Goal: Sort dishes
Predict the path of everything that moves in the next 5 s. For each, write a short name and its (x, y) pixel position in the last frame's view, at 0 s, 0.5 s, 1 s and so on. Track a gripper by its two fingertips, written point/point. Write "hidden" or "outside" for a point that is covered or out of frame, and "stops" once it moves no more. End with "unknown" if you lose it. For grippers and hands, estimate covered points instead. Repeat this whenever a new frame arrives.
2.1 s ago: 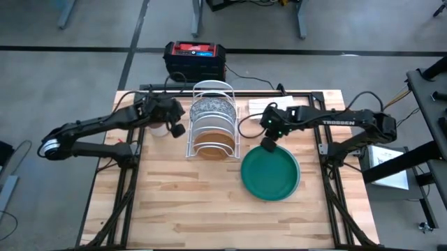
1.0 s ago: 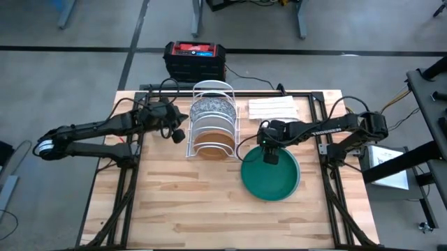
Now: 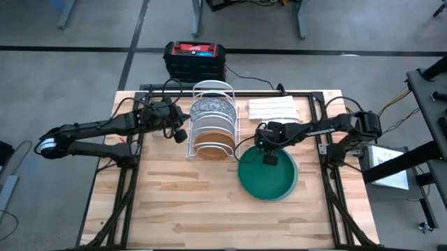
green plate: (267, 172) (265, 167) (255, 124) (242, 84) (230, 71) (223, 72) (221, 79) (220, 87) (218, 93) (217, 96) (217, 100)
robot's left gripper: (190, 116)/(190, 116) (190, 116)/(190, 116) (189, 107)/(189, 107) stops
robot's right gripper: (266, 146)/(266, 145) (271, 139)/(271, 139) (282, 102)/(282, 102) (277, 71)/(277, 71) (261, 62)/(261, 62) (250, 65)/(250, 65) (246, 70)/(246, 70) (243, 76)/(243, 76) (240, 83)/(240, 83) (237, 84)/(237, 84) (238, 89)/(238, 89)

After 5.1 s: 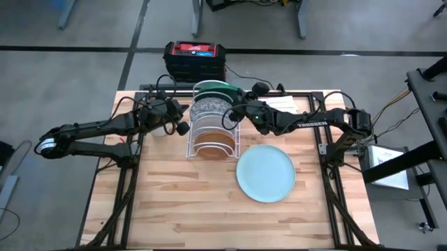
robot's left gripper: (188, 106)/(188, 106) (189, 106)/(189, 106) (188, 106)/(188, 106) (188, 106)/(188, 106) (176, 100)/(176, 100) (175, 98)/(175, 98) (180, 101)/(180, 101) stops
robot's right gripper: (238, 90)/(238, 90) (239, 91)/(239, 91) (238, 95)/(239, 93) (237, 96)/(240, 93) (238, 99)/(239, 97) (252, 115)/(252, 115) (273, 140)/(274, 139) (286, 155)/(293, 152) (288, 169)/(297, 165) (287, 169)/(294, 165) (286, 164)/(289, 162)

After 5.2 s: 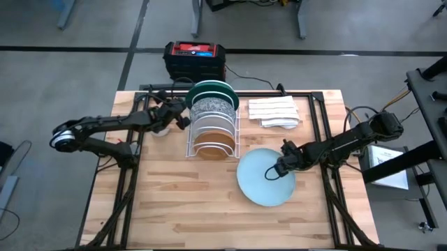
robot's left gripper: (180, 101)/(180, 101) (179, 102)/(179, 102) (203, 126)/(203, 126) (221, 138)/(221, 138) (224, 152)/(224, 152) (222, 165)/(222, 165) (227, 174)/(227, 174) (221, 181)/(221, 181) (224, 196)/(224, 196) (237, 192)/(237, 192) (241, 188)/(241, 188)
robot's right gripper: (288, 162)/(288, 161) (289, 155)/(289, 155) (282, 148)/(282, 148) (277, 152)/(277, 152) (275, 151)/(275, 151) (285, 169)/(285, 169) (295, 179)/(299, 176) (296, 189)/(305, 183) (290, 190)/(299, 186) (286, 188)/(294, 184) (280, 185)/(286, 182)

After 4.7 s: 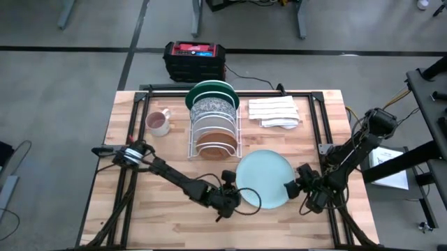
light blue plate: (265, 179) (265, 171) (263, 170) (263, 172) (266, 162) (268, 153) (270, 143) (269, 139) (268, 139) (268, 139) (269, 136)
robot's left gripper: (240, 190)/(240, 190) (242, 188)/(242, 188) (243, 199)/(243, 199) (229, 190)/(229, 190) (193, 161)/(193, 161) (178, 148)/(178, 148) (175, 148)/(175, 148) (177, 146)/(177, 146) (181, 142)/(181, 142) (185, 147)/(185, 147) (191, 150)/(191, 150)
robot's right gripper: (284, 185)/(292, 181) (280, 183)/(284, 181) (280, 185)/(280, 185) (283, 183)/(283, 183) (282, 176)/(282, 176) (284, 169)/(284, 169) (287, 153)/(287, 153) (287, 150)/(287, 150) stops

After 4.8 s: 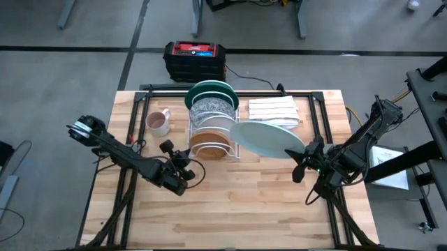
light blue plate: (267, 139) (272, 130) (271, 106) (255, 91) (237, 80) (233, 67) (231, 74) (232, 73) (234, 72) (235, 74) (239, 78)
robot's left gripper: (190, 150)/(190, 150) (190, 150)/(190, 150) (187, 143)/(187, 143) (179, 132)/(179, 132) (172, 125)/(172, 125) (163, 116)/(163, 116) (164, 117)/(164, 117) (167, 119)/(167, 119) stops
robot's right gripper: (287, 149)/(287, 149) (289, 141)/(289, 141) (290, 120)/(290, 120) (279, 100)/(279, 100) (261, 83)/(261, 83) (257, 69)/(257, 69) (252, 77)/(252, 77) (255, 71)/(255, 71) (254, 80)/(254, 80) (256, 76)/(256, 76) (261, 86)/(261, 86)

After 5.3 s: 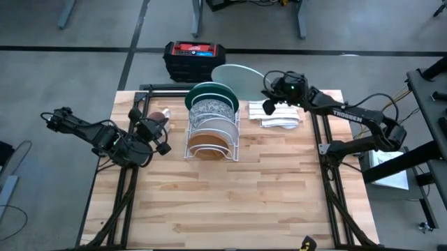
light blue plate: (242, 83) (247, 93) (254, 90) (256, 92) (256, 95) (257, 98) (253, 99) (247, 100) (243, 100) (240, 100) (230, 98)
robot's right gripper: (262, 91)/(262, 91) (268, 101)/(268, 101) (275, 100)/(275, 100) (275, 105)/(275, 105) (280, 104)/(280, 104) (277, 107)/(277, 107) (274, 105)/(274, 105) (266, 106)/(266, 106) (261, 105)/(262, 103) (253, 102)/(255, 98) (243, 95)/(245, 91)

